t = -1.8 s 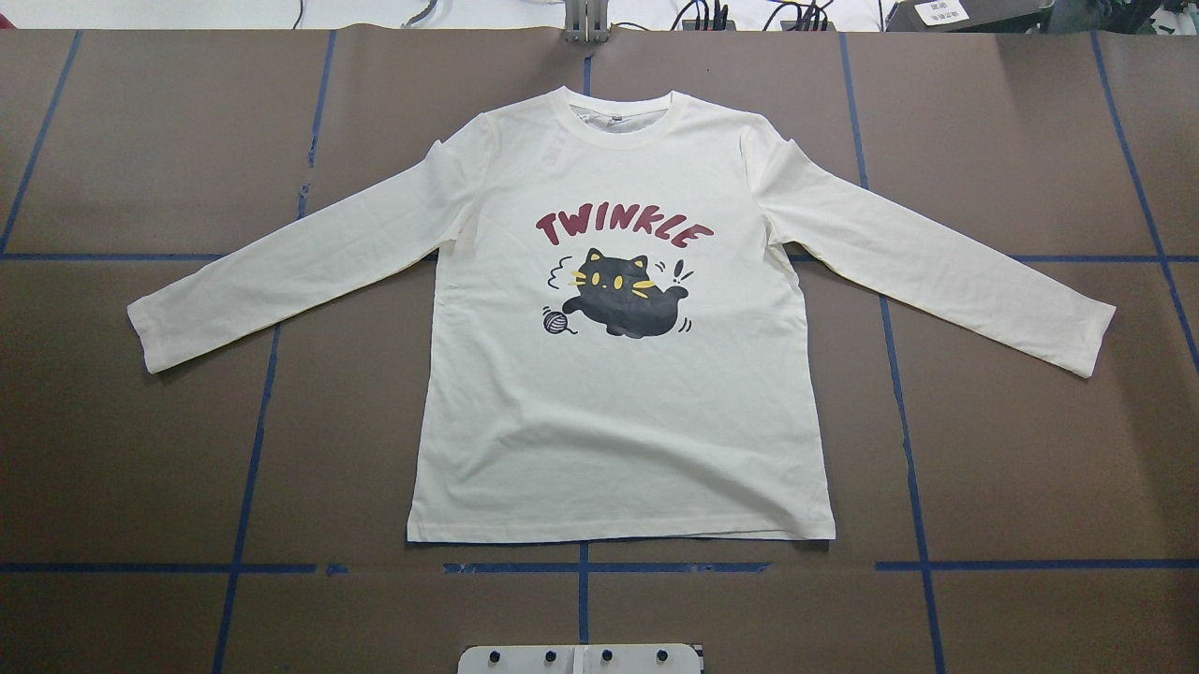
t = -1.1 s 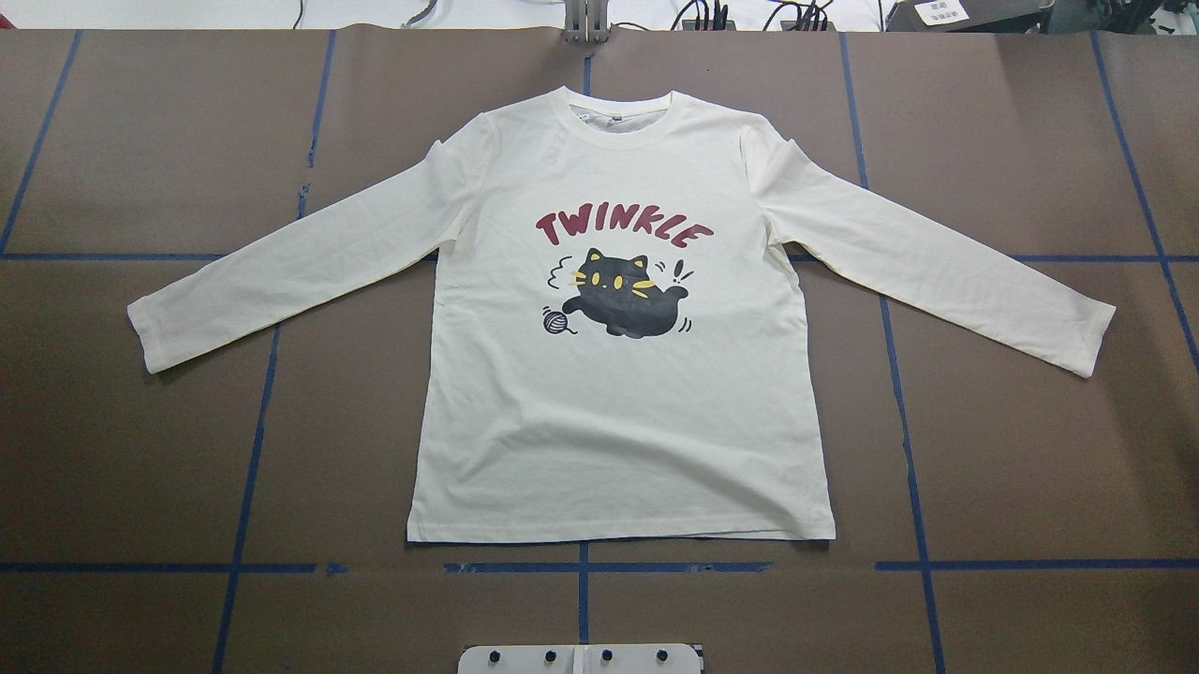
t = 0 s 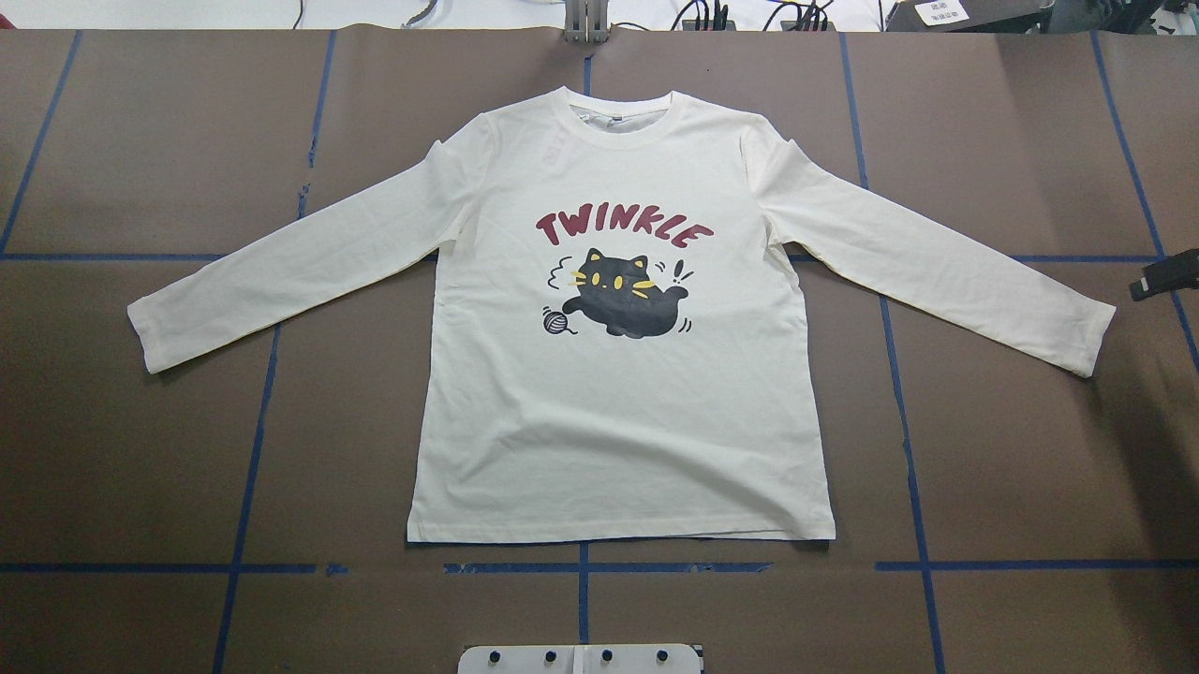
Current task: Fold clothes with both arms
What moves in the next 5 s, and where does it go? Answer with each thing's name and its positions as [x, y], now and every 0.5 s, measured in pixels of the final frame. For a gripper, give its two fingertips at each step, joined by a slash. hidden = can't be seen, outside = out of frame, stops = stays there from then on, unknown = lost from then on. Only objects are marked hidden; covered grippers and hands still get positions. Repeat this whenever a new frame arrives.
white long-sleeve shirt: [620, 315] [620, 315] [620, 315] [620, 315] [620, 315] [620, 315] [614, 315] [602, 315] [589, 315] [581, 316] [572, 318]
robot's right gripper: [1122, 300]/[1185, 297] [1081, 333]/[1142, 328] [1079, 342]/[1140, 337] [1070, 344]/[1130, 338] [1074, 346]/[1112, 342] [1083, 341]/[1090, 340] [1073, 321]/[1075, 321] [964, 230]/[966, 230] [788, 94]/[790, 94] [642, 145]/[644, 145] [556, 234]/[559, 234]

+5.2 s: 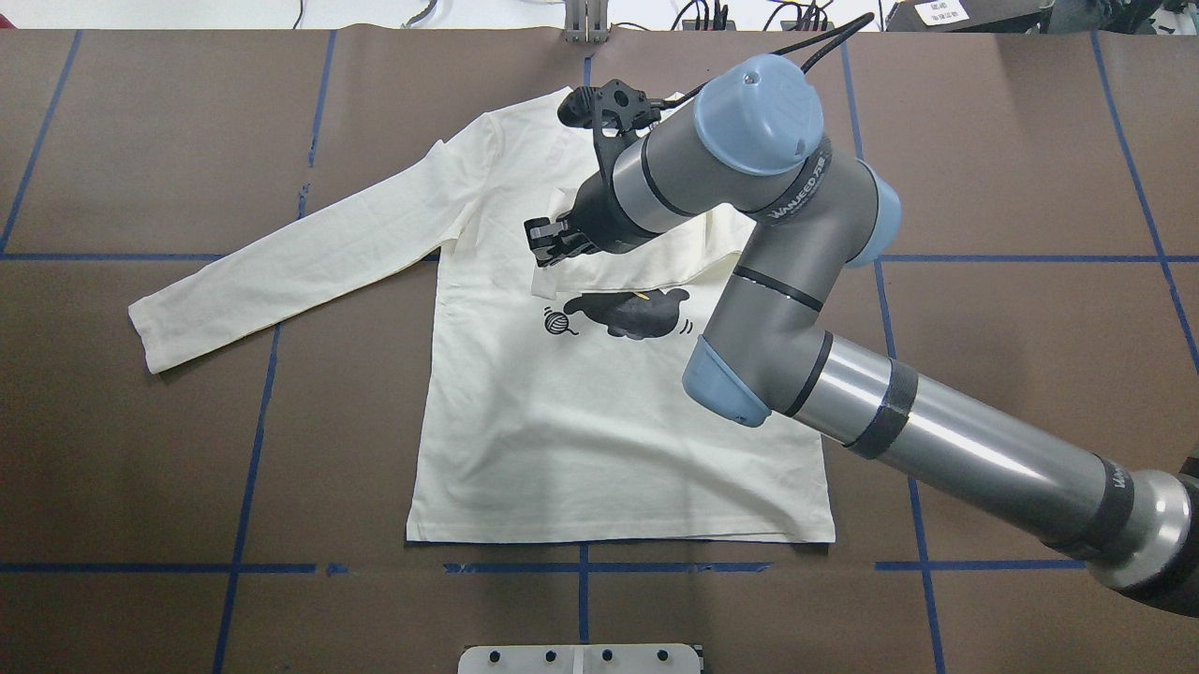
robot's left gripper: outside outside outside outside outside outside outside [19, 240]/[90, 229] [114, 316]/[180, 295] [113, 331]/[177, 311] [116, 335]/[176, 317]
robot's right gripper: [540, 258]/[543, 258] [516, 254]/[518, 254] [500, 246]/[502, 245] [491, 260]/[493, 260] [385, 273]/[411, 270] [344, 283]/[419, 276] [439, 237]/[519, 238] [659, 207]/[732, 209] [808, 186]/[878, 182] [839, 186]/[908, 182] [839, 188]/[908, 184]

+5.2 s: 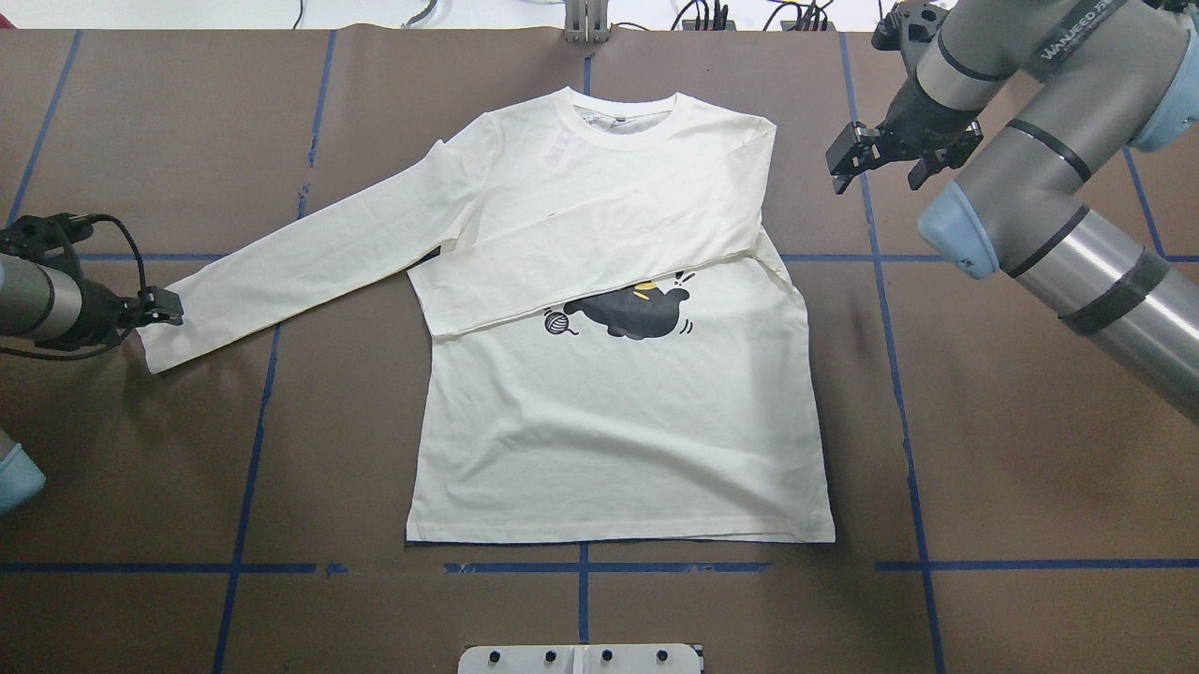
white long-sleeve shirt: [566, 320] [566, 320] [566, 320] [569, 320] [574, 320] [591, 320] [608, 321] [620, 322] stops
robot's left gripper: [119, 336]/[177, 318] [127, 336]/[175, 321] [136, 334]/[171, 323] [160, 328]/[162, 328] [209, 294]/[211, 293] [329, 201]/[331, 200] [495, 120]/[497, 119] [683, 157]/[686, 156] [730, 227]/[732, 227] [772, 304]/[804, 291] [736, 302]/[805, 276]
robot's right gripper: [838, 189]/[907, 185] [837, 191]/[906, 187] [837, 191]/[906, 186] [838, 191]/[906, 187] [859, 204]/[927, 201] [952, 239]/[1022, 236] [1004, 254]/[1073, 253] [1007, 257]/[1076, 256] [1005, 255]/[1075, 256] [996, 251]/[1065, 251] [974, 244]/[1043, 246]

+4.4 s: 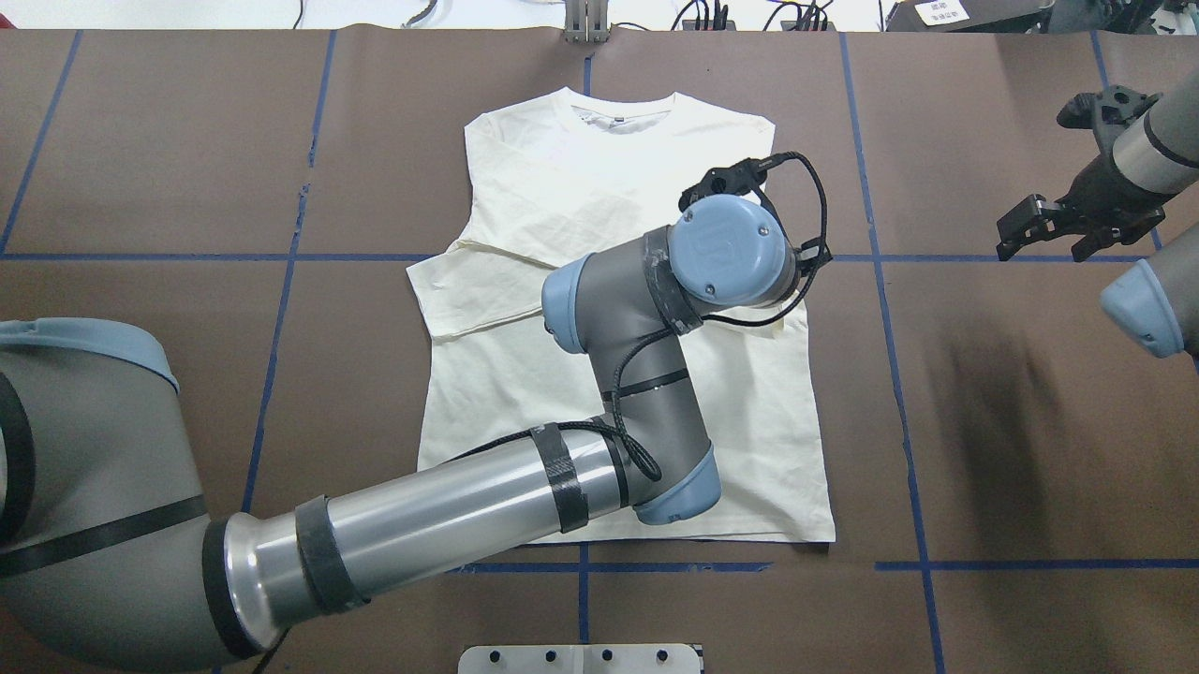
robot's left gripper: [776, 294]/[792, 287] [742, 305]/[810, 280] [672, 291]/[741, 271] [511, 278]/[584, 276] [381, 275]/[458, 285] [369, 274]/[447, 286] [369, 274]/[446, 286] [369, 273]/[447, 285] [369, 273]/[447, 285] [364, 278]/[442, 289] [360, 382]/[435, 374]
robot's right gripper: [999, 253]/[1068, 253] [982, 245]/[1052, 246] [899, 258]/[965, 267] [812, 327]/[879, 343] [774, 456]/[844, 472] [777, 506]/[848, 524] [780, 512]/[850, 530] [784, 519]/[849, 536] [806, 532]/[816, 534] [807, 528]/[810, 529] [805, 512]/[808, 513]

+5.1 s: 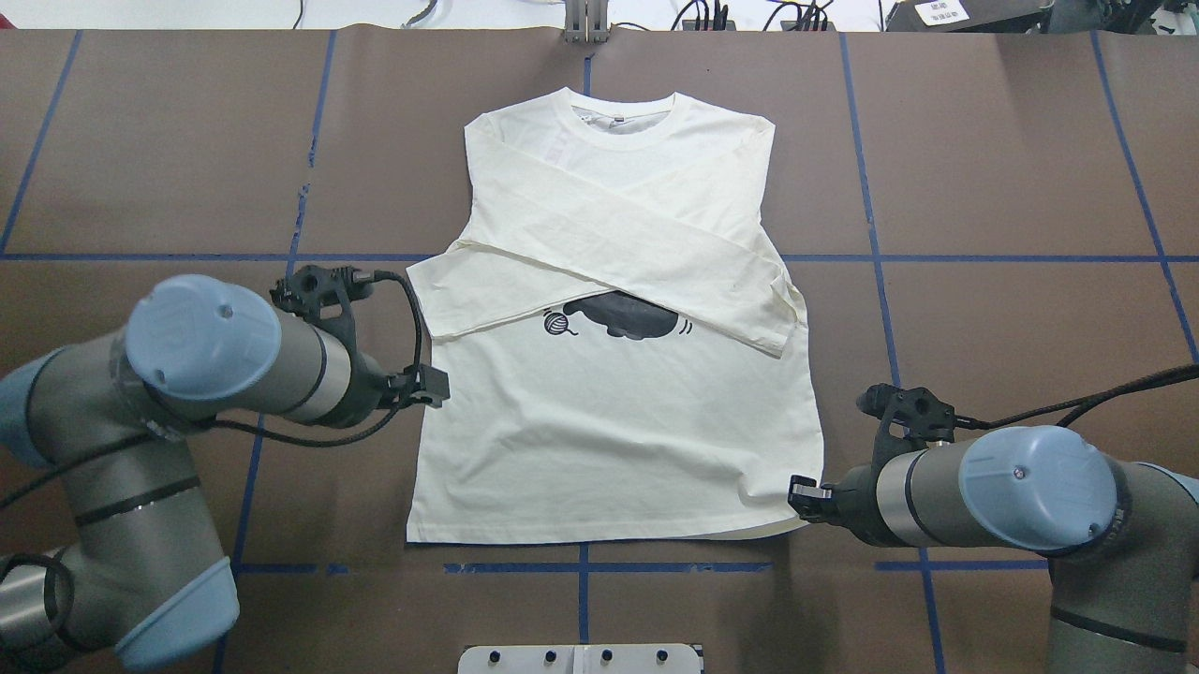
white long-sleeve shirt: [618, 322] [618, 322] [618, 322] [618, 322] [618, 322] [618, 322] [618, 322] [618, 322] [614, 334] [601, 375] [589, 416]
robot's left gripper: [363, 410]/[437, 398] [384, 524]/[446, 507] [388, 544]/[441, 529] [387, 539]/[439, 524] [393, 533]/[444, 517] [409, 525]/[451, 512] [408, 523]/[448, 511] [407, 523]/[439, 513] [412, 522]/[427, 517] [415, 524]/[417, 523] [393, 596]/[395, 595]
robot's right gripper: [804, 510]/[807, 511] [799, 500]/[802, 501] [800, 489]/[803, 490] [803, 486]/[806, 487] [802, 486]/[806, 487] [802, 486]/[805, 487] [802, 487]/[805, 488] [802, 487]/[806, 488] [803, 487]/[806, 488] [803, 490]/[806, 491] [816, 534]/[820, 535]

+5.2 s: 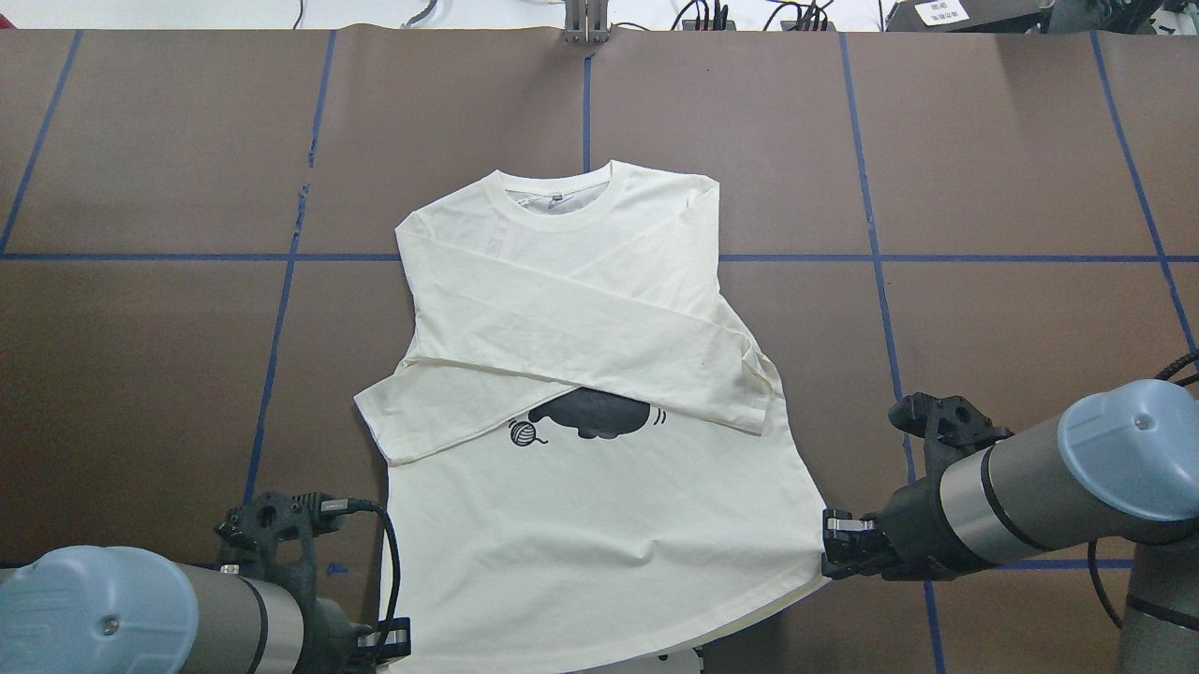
white long-sleeve shirt: [583, 434] [578, 384] [572, 334] [568, 306] [566, 294] stops
robot's left gripper: [383, 646]/[385, 646] [362, 594]/[364, 594] [346, 385]/[348, 385] [351, 258]/[353, 258] [358, 219]/[360, 219] [366, 211]/[368, 211] [370, 212]/[371, 212] [371, 213]/[372, 212] [371, 213]/[373, 212] [374, 211]/[375, 210] [360, 211]/[395, 203]
robot's right gripper: [824, 563]/[827, 564] [825, 495]/[828, 496] [778, 302]/[781, 303] [740, 200]/[743, 202] [730, 168]/[732, 169] [721, 167]/[723, 169] [714, 165]/[716, 166] [717, 162]/[719, 164] [721, 157]/[723, 159] [717, 157]/[720, 158] [705, 154]/[734, 170]

